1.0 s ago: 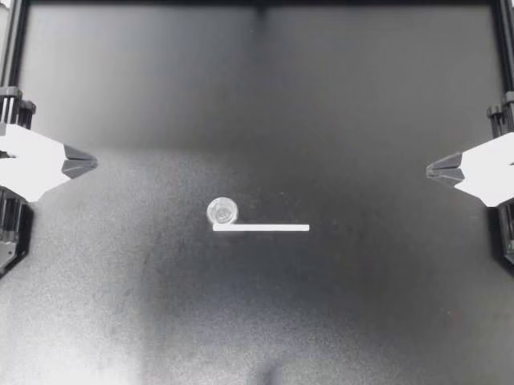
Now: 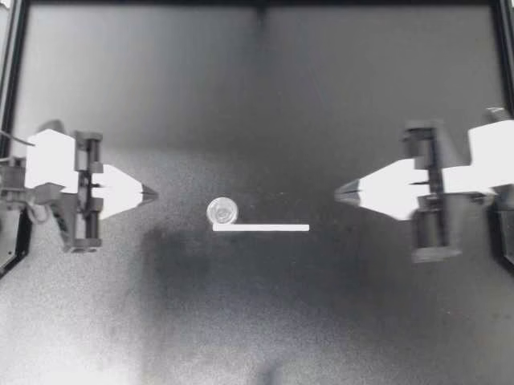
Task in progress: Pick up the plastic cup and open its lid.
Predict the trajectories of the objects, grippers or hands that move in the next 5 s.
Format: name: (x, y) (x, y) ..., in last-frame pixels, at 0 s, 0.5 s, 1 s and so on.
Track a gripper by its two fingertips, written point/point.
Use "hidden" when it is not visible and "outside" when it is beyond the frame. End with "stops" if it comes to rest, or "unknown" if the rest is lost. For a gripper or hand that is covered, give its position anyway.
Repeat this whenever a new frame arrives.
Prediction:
clear plastic cup with lid: (222, 212) (222, 212) (222, 212) (222, 212) (222, 212) (224, 212) (227, 213) (227, 215) (230, 209) (241, 188) (254, 184)
robot's left gripper: (150, 193)/(150, 195) (169, 182)/(170, 222) (194, 191)/(194, 230) (205, 195)/(205, 233) (216, 197)/(215, 234) (221, 197)/(220, 234) (227, 198)/(226, 235) (230, 198)/(229, 234) (230, 205)/(229, 226) (241, 179)/(240, 205) (258, 180)/(257, 204)
robot's right gripper: (347, 194)/(347, 194) (274, 198)/(274, 198) (243, 206)/(243, 206) (234, 210)/(234, 210) (232, 211)/(232, 211) (241, 211)/(241, 211) (244, 212)/(244, 212) (242, 212)/(242, 212) (249, 204)/(249, 204) (309, 182)/(309, 182) (301, 212)/(295, 178)

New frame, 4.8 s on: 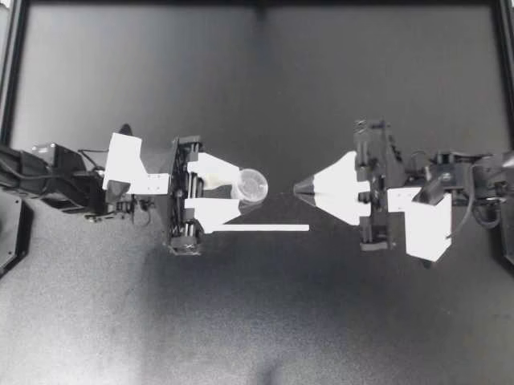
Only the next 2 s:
clear plastic cup with lid: (250, 185) (260, 183) (260, 185) stops
robot's left gripper: (252, 183)/(251, 207) (263, 180)/(261, 204) (263, 182)/(261, 207) stops
robot's right gripper: (302, 202)/(300, 185) (291, 207)/(286, 174) (283, 203)/(278, 169) (327, 169)/(336, 129) (320, 179)/(323, 142)

